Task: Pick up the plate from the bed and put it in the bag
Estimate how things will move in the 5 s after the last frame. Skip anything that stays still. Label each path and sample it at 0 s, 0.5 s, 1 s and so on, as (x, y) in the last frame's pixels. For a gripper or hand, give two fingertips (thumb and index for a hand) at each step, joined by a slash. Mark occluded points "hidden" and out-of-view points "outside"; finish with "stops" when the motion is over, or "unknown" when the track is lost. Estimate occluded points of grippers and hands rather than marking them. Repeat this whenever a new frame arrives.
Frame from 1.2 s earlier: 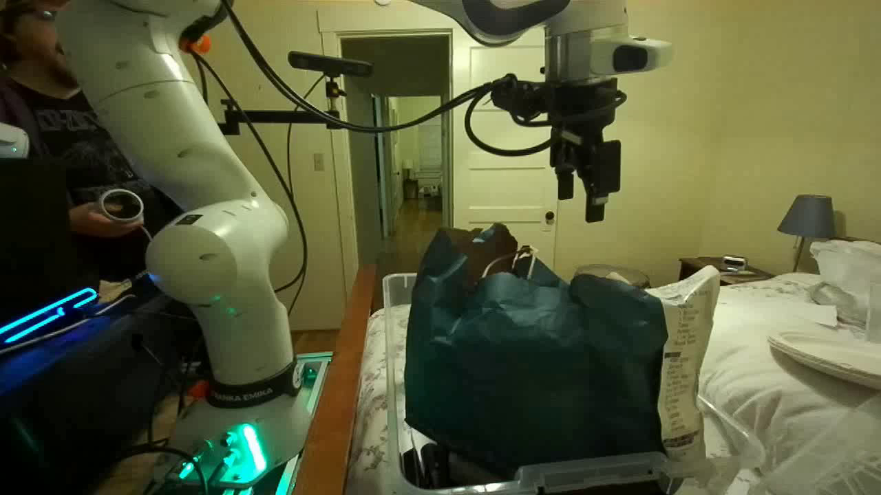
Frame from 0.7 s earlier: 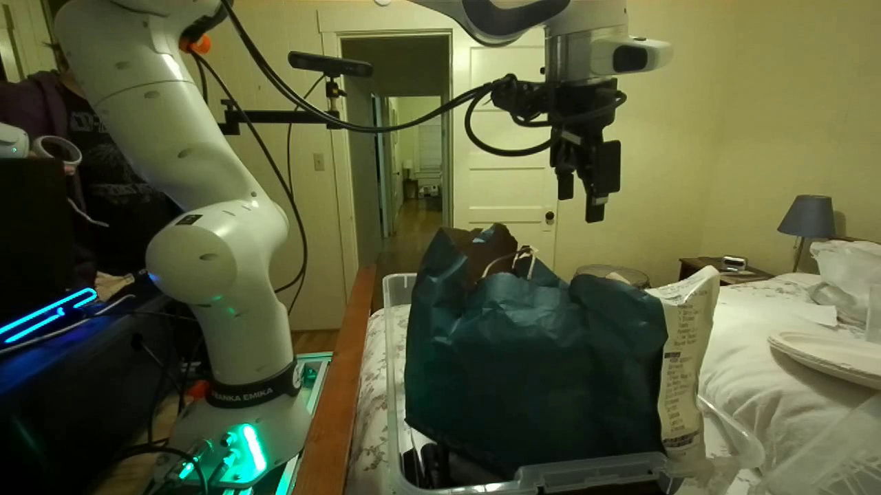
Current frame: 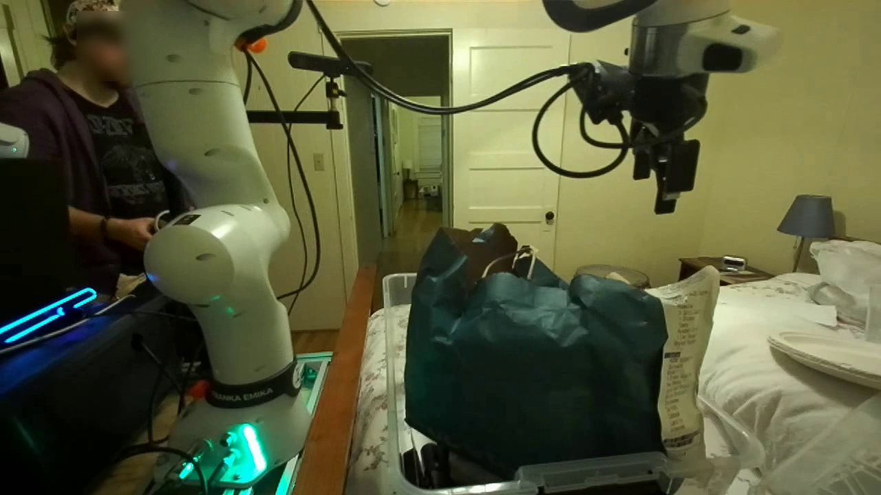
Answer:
white paper plate: (845, 359) (845, 359) (845, 359) (845, 359) (847, 358) (850, 348) (840, 299) (806, 252) (722, 231) (660, 231) (627, 238)
white VR controller: (162, 227) hidden hidden hidden hidden hidden hidden (117, 159) (84, 154) (118, 182) (126, 192)
operator's hand: (160, 221)/(164, 238) outside outside outside outside outside outside (115, 156)/(125, 172) (86, 153)/(95, 168) (119, 179)/(128, 194) (123, 186)/(131, 204)
gripper: (663, 213)/(643, 182) (774, 260)/(760, 220) (840, 333)/(836, 289) (839, 370)/(847, 328) (818, 379)/(829, 347) (834, 368)/(838, 355) (867, 309)/(868, 303) (802, 236)/(802, 232) (714, 194)/(712, 194) (655, 187)/(651, 187) (650, 198)/(647, 198)

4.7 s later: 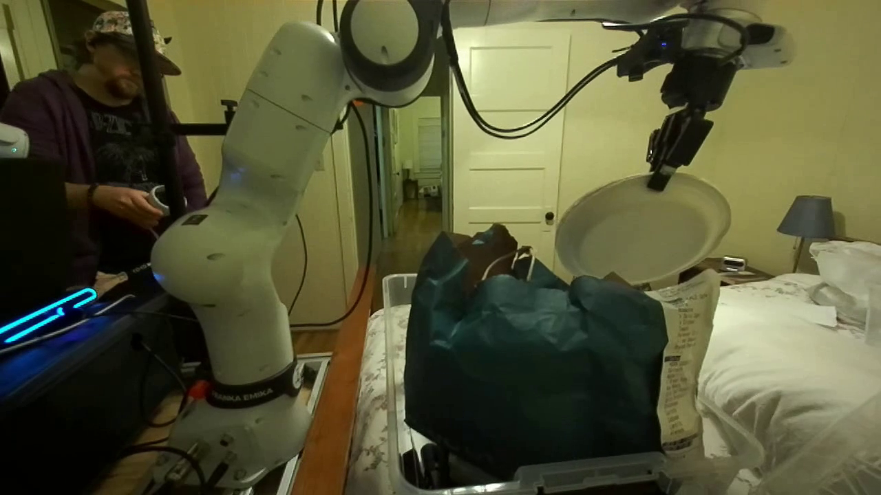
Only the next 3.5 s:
white paper plate: (641, 232) (614, 243) (558, 253) (529, 260) (512, 266) (496, 279) hidden (453, 334)
white VR controller: (153, 202) (103, 183) (100, 194) (112, 206) (127, 216) (132, 219) (135, 200) (132, 175)
operator's hand: (153, 197)/(161, 213) (97, 177)/(104, 195) (95, 189)/(104, 208) (106, 199)/(116, 219) (122, 208)/(131, 230) (125, 211)/(135, 233) (127, 193)/(139, 213) (127, 170)/(139, 186)
gripper: (656, 191)/(652, 191) (630, 202)/(627, 202) (579, 214)/(576, 214) (539, 236)/(536, 235) (538, 238)/(535, 237) (527, 252)/(523, 250) (526, 264)/(513, 260) (558, 209)/(524, 211)

